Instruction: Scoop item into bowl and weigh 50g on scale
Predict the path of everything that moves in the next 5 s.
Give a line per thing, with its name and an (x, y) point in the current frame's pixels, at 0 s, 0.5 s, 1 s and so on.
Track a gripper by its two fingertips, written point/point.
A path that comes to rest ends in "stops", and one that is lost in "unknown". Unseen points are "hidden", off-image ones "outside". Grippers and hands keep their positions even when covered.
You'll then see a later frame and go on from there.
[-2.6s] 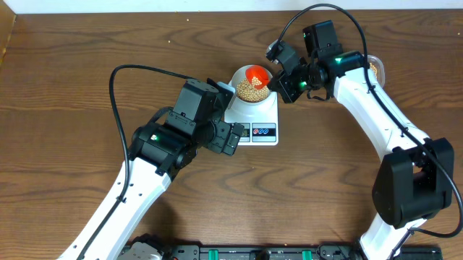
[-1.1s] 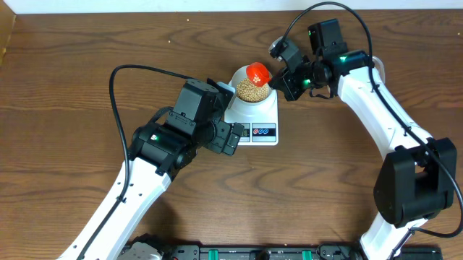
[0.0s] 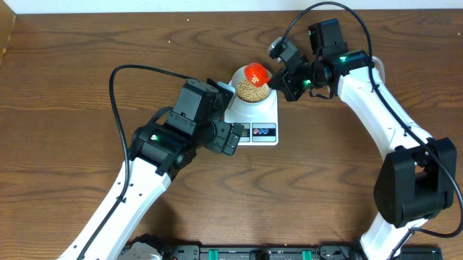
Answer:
red measuring scoop: (259, 75) (260, 77) (258, 77) (258, 76) (255, 72) (258, 64) (304, 53) (349, 52) (356, 57) (354, 63) (351, 68)
robot's right gripper: (270, 84)/(270, 84) (270, 85)/(270, 85) (270, 84)/(270, 84) (270, 84)/(270, 84) (268, 78)/(268, 78) (269, 74)/(269, 74) (315, 59)/(315, 59) (356, 65)/(356, 65) (360, 72)/(360, 72) (358, 73)/(358, 73) (355, 77)/(355, 77)

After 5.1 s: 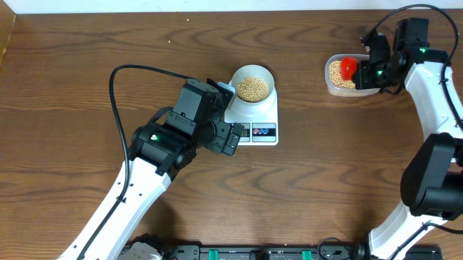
red measuring scoop: (351, 69) (349, 69) (346, 69) (347, 67) (339, 62) (311, 63) (281, 66) (273, 66) (271, 65) (266, 67) (264, 68)
robot's right gripper: (353, 78)/(353, 78) (344, 81)/(344, 81) (345, 79)/(345, 79) (355, 77)/(355, 77) (349, 71)/(349, 71) (312, 74)/(312, 74) (290, 75)/(290, 75) (282, 76)/(282, 76) (279, 75)/(279, 75) (275, 77)/(275, 77) (273, 78)/(273, 78)

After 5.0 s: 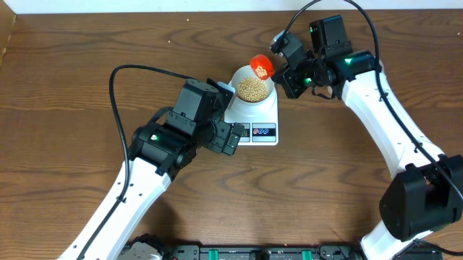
red measuring scoop: (264, 68) (265, 66) (264, 66) (263, 67) (261, 67) (262, 65) (266, 63) (271, 64) (276, 64) stops
robot's right gripper: (273, 78)/(273, 78) (275, 76)/(275, 76) (275, 76)/(275, 76) (274, 76)/(274, 76) (271, 76)/(271, 76) (270, 76)/(270, 76) (286, 70)/(286, 70) (285, 78)/(285, 78) (288, 74)/(288, 74) (293, 74)/(293, 74) (285, 79)/(285, 79)

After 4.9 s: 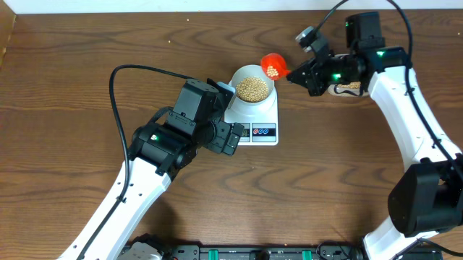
red measuring scoop: (276, 67) (273, 66) (270, 65) (269, 64) (268, 62) (269, 62) (269, 61) (271, 60) (273, 58) (274, 56) (320, 49)
robot's right gripper: (288, 77)/(288, 77) (282, 79)/(282, 79) (282, 74)/(282, 74) (282, 73)/(282, 73) (282, 71)/(282, 71) (282, 71)/(282, 71) (282, 70)/(282, 70) (282, 70)/(282, 70) (282, 70)/(282, 70) (286, 67)/(286, 67) (326, 57)/(326, 57)

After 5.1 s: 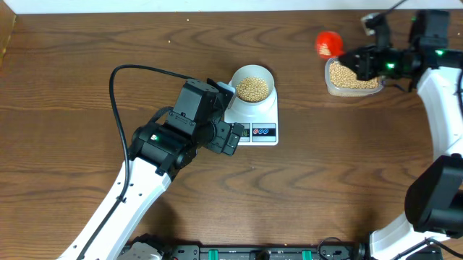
red measuring scoop: (332, 47) (372, 59) (370, 58) hidden hidden hidden (363, 82) stops
robot's right gripper: (341, 59)/(341, 59) (374, 69)/(374, 69) (372, 72)/(372, 72) (357, 73)/(361, 75) (353, 64)/(362, 71) (337, 65)/(361, 82) (338, 83)/(365, 104) (349, 69)/(374, 92) (369, 63)/(403, 78) (374, 80)/(413, 91) (382, 98)/(432, 99)

